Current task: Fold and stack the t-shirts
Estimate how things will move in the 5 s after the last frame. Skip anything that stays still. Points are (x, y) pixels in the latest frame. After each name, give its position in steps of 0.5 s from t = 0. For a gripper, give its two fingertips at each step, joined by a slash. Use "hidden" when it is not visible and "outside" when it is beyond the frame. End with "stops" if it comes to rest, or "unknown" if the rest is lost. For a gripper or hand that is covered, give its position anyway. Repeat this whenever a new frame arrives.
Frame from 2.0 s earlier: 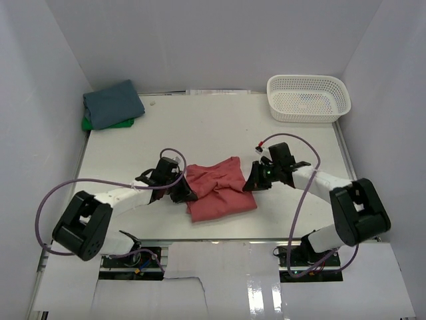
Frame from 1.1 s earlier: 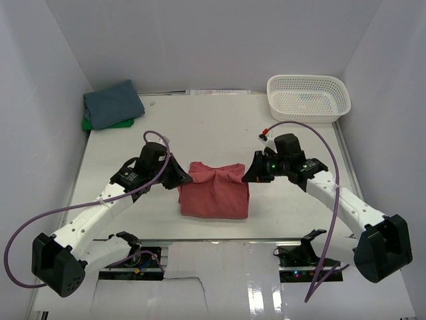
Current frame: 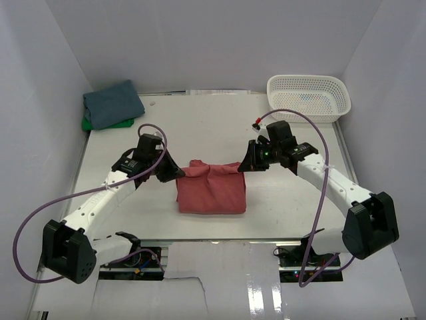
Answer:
red t-shirt: (211, 188) (210, 182) (211, 177) (212, 171) (212, 163) stops
robot's left gripper: (183, 173)/(183, 173) (181, 165)/(181, 165) (184, 159)/(184, 159) (190, 152)/(190, 152) (190, 142)/(190, 142) (177, 143)/(188, 133) (177, 118)/(184, 113) (203, 160)/(203, 160) (210, 162)/(210, 162) (210, 173)/(210, 173) (207, 175)/(207, 175)
robot's right gripper: (239, 169)/(239, 169) (241, 161)/(241, 161) (241, 157)/(241, 157) (239, 150)/(239, 150) (240, 141)/(240, 141) (240, 138)/(247, 140) (234, 122)/(239, 123) (213, 149)/(213, 149) (203, 150)/(203, 150) (201, 148)/(201, 148) (197, 141)/(197, 141)

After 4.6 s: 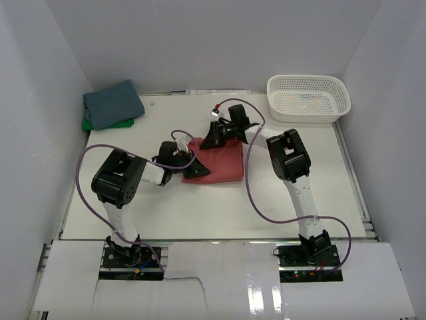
red t-shirt: (213, 161) (212, 162) (212, 164) (212, 166) (211, 166) (211, 167) stops
robot's left gripper: (210, 173)/(210, 173) (207, 177)/(207, 177) (207, 182)/(207, 182) (207, 171)/(207, 171) (207, 173)/(207, 173) (208, 181)/(208, 181) (207, 183)/(207, 183) (203, 186)/(203, 186) (204, 173)/(204, 173) (195, 152)/(195, 152) (195, 153)/(195, 153)
robot's right gripper: (200, 147)/(200, 147) (197, 137)/(197, 137) (215, 126)/(215, 126) (221, 156)/(221, 156) (217, 180)/(217, 180) (215, 187)/(215, 187) (228, 184)/(228, 184) (230, 185)/(230, 185) (232, 160)/(232, 160) (221, 148)/(221, 148) (218, 141)/(218, 141)

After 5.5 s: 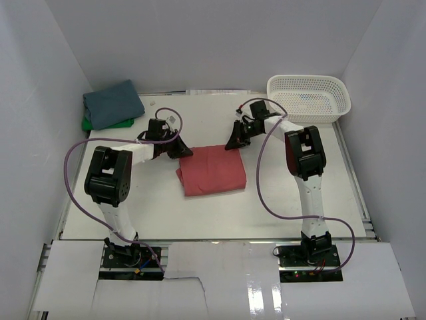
robot's left gripper: (192, 153)/(192, 153) (184, 158)/(184, 158) (180, 155)/(180, 155) (179, 130)/(179, 130) (198, 166)/(198, 166) (203, 175)/(203, 175) (196, 186)/(196, 186) (193, 184)/(193, 184) (180, 167)/(192, 161) (169, 179)/(185, 171) (175, 173)/(189, 165)
robot's right gripper: (226, 148)/(226, 148) (230, 147)/(230, 147) (234, 140)/(234, 140) (231, 138)/(231, 138) (223, 164)/(223, 164) (226, 175)/(226, 175) (234, 176)/(234, 176) (238, 171)/(238, 171) (235, 165)/(240, 167) (238, 159)/(247, 160) (239, 161)/(249, 162)

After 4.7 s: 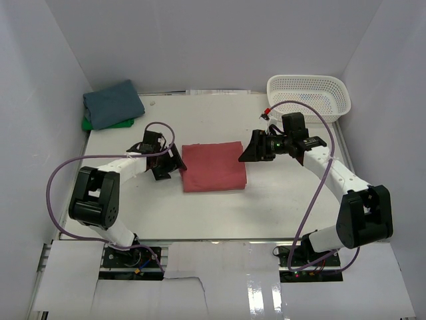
red t-shirt: (214, 167) (215, 166) (220, 167) (217, 160) (196, 136) (182, 122) (170, 111) (153, 103) (128, 96) (121, 98) (126, 103)
robot's left gripper: (171, 176)/(186, 168) (182, 168)/(193, 162) (197, 167)/(198, 166) (200, 166)/(201, 166) (176, 126)/(176, 126) (154, 117)/(154, 116) (153, 102)/(153, 101) (140, 92)/(141, 92) (108, 82)/(108, 81) (99, 93)/(100, 93) (104, 105)/(104, 104)
robot's right gripper: (239, 159)/(248, 159) (240, 163)/(249, 163) (240, 163)/(249, 163) (240, 164)/(250, 165) (241, 164)/(250, 164) (242, 166)/(251, 166) (242, 167)/(252, 167) (241, 168)/(251, 169) (241, 169)/(250, 170) (241, 171)/(250, 172) (240, 174)/(250, 175)

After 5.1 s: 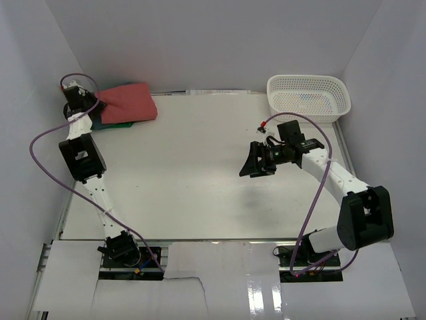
robot's left gripper: (104, 105)/(104, 104) (101, 105)/(101, 105) (96, 107)/(103, 100) (83, 78)/(84, 77) (127, 92)/(127, 92) (125, 93)/(125, 93) (114, 104)/(114, 104) (107, 104)/(107, 104) (107, 103)/(107, 103) (107, 102)/(107, 102) (90, 91)/(108, 86)
robot's right gripper: (240, 174)/(250, 176) (238, 176)/(248, 178) (238, 178)/(247, 180) (237, 181)/(247, 183) (236, 180)/(244, 182) (235, 185)/(243, 188) stops

